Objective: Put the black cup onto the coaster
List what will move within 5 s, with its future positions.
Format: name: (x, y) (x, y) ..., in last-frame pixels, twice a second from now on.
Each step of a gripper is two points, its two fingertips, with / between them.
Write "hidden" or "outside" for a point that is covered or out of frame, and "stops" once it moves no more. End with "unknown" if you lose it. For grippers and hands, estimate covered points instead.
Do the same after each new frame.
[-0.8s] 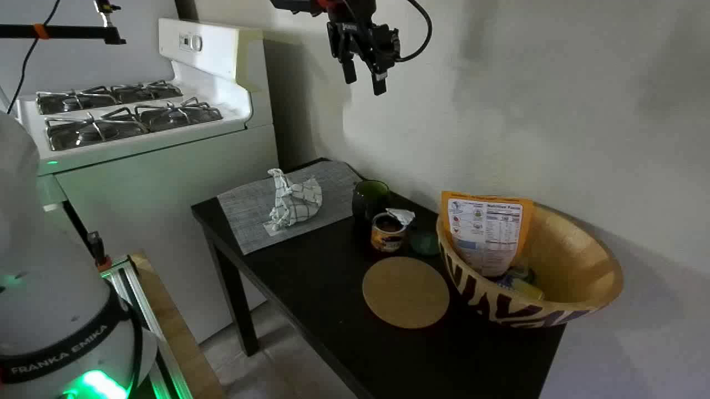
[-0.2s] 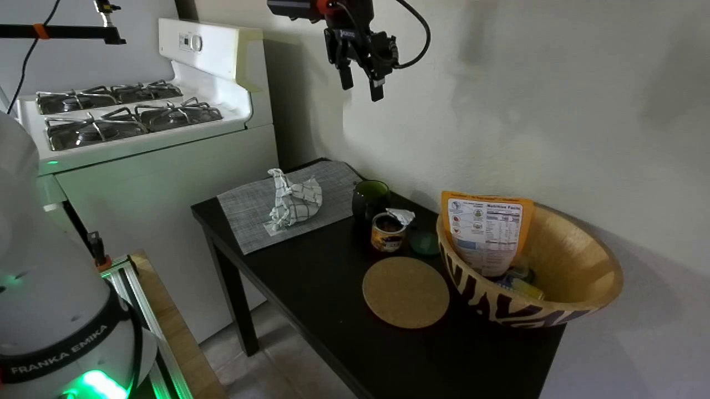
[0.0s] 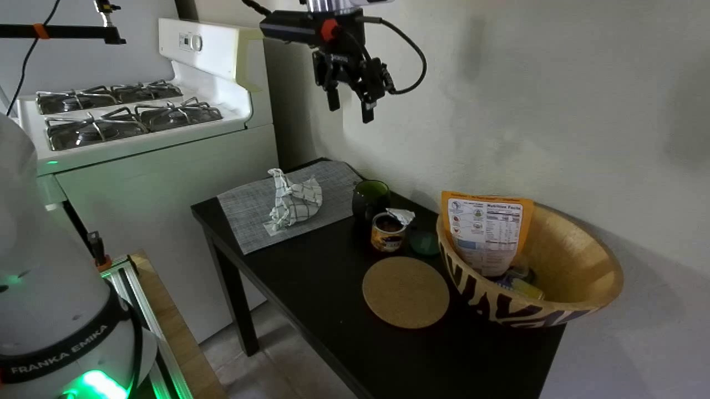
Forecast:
dark green-black glass cup: (371, 202) (371, 202) (371, 202) (371, 202) (371, 202) (371, 202) (371, 202) (371, 202) (368, 196) (363, 195) (354, 200)
gripper: (369, 121)/(337, 111) (367, 187)/(330, 174) (377, 211)/(343, 200) (375, 205)/(342, 195) (375, 209)/(342, 201) (376, 209)/(344, 205) (381, 211)/(354, 207) (374, 210)/(362, 209) (371, 209)/(364, 208) (363, 190)/(356, 189) (351, 185)/(343, 185)

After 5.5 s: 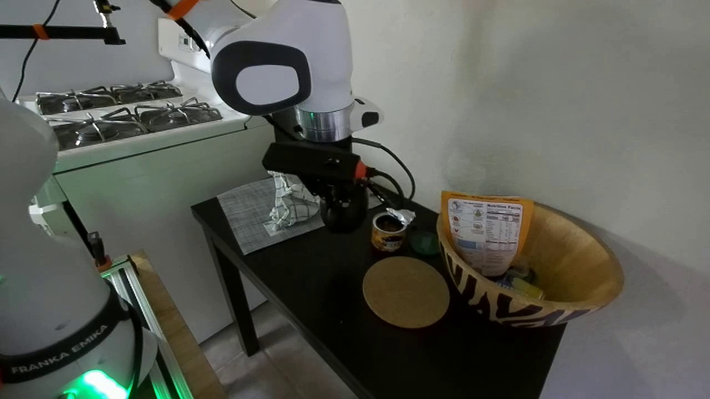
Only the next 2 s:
dark green-black glass cup: (344, 205) (378, 231) (394, 257) (401, 271) (404, 273)
gripper: (341, 213)/(332, 212) (372, 241)/(363, 236) (373, 261)/(367, 254) (377, 278)/(372, 271) (385, 278)/(380, 271)

